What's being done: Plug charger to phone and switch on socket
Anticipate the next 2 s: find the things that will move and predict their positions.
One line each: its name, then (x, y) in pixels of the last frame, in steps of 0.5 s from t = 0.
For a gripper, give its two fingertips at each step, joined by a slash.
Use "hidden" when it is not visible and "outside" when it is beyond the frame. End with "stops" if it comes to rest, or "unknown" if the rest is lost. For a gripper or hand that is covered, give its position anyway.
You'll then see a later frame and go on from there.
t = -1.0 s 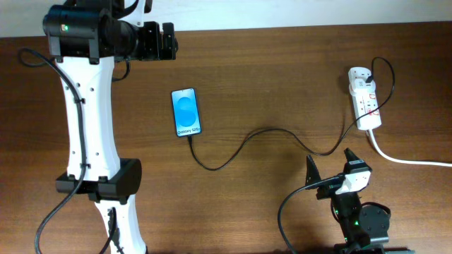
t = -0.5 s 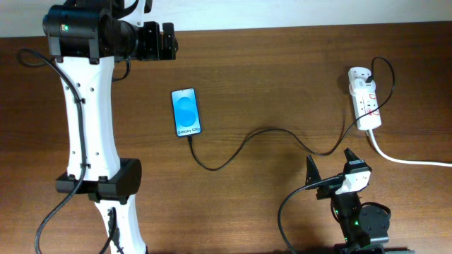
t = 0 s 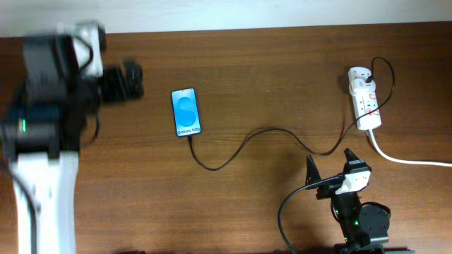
robot's left gripper: (98, 81)/(140, 74) (100, 142)/(139, 135) (106, 158)/(144, 153) (111, 164)/(149, 160) (111, 164)/(149, 160)

